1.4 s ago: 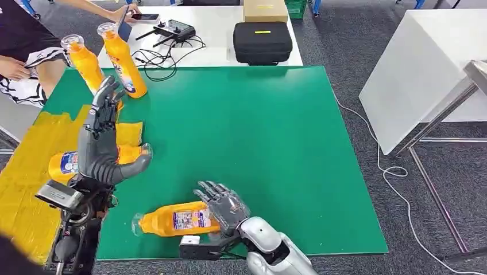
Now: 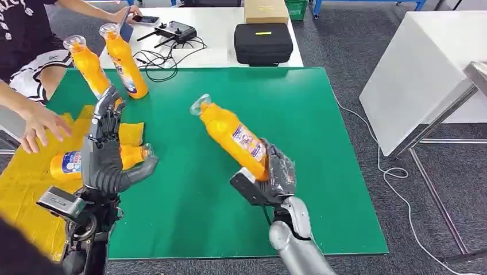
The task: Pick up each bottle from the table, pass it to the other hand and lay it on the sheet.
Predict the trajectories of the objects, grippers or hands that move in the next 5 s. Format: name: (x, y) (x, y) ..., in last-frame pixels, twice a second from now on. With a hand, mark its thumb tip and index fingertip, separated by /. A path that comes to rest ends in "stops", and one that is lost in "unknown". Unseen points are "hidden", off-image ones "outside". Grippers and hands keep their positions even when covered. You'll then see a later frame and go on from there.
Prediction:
orange detergent bottle: (234, 140) (271, 119) (261, 116) (222, 122) (186, 137) (178, 143) (202, 131) (176, 149) (172, 152) (160, 148) (134, 132)
orange detergent bottle: (97, 161) (88, 163) (56, 152) (41, 105) (73, 56) (103, 41) (108, 41) stops
left robot hand: (155, 159)/(123, 103) (151, 172)/(152, 113) (167, 163)/(171, 121) (189, 155)/(194, 130) (190, 154)/(193, 128) (189, 155)/(193, 129) (189, 153)/(195, 131) (189, 152)/(191, 126) (185, 152)/(187, 130) (171, 149)/(166, 130) (143, 141)/(119, 112)
right robot hand: (247, 166)/(263, 141) (267, 155)/(293, 126) (259, 153)/(287, 123) (230, 158)/(252, 124) (205, 171)/(219, 134) (201, 175)/(211, 138) (222, 165)/(234, 128) (202, 179)/(208, 142) (198, 181)/(205, 144) (214, 177)/(230, 142) (257, 163)/(294, 129)
human hand on the left: (62, 123)/(71, 134) (65, 152)/(59, 163) (32, 135)/(35, 150) (31, 103)/(40, 120) (79, 76)/(90, 87) (101, 60)/(111, 69) (64, 48)/(72, 56) (34, 57)/(42, 64) (23, 58)/(29, 70) (25, 59)/(30, 69) (31, 61)/(34, 70)

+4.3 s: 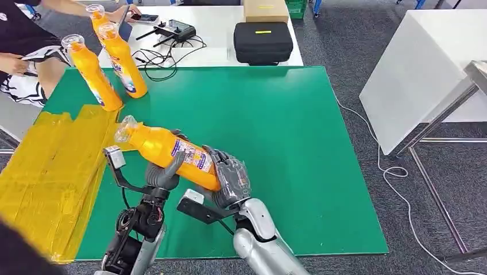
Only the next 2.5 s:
orange detergent bottle: (170, 154) (144, 138) (103, 141) (81, 152) (79, 160) (77, 168)
left robot hand: (183, 153)/(185, 137) (154, 145)/(138, 119) (120, 149)/(106, 121) (107, 155)/(101, 127) (113, 156)/(107, 130) (118, 157)/(113, 132)
right robot hand: (197, 183)/(204, 147) (240, 169)/(269, 134) (262, 162)/(302, 124) (266, 162)/(308, 120) stops

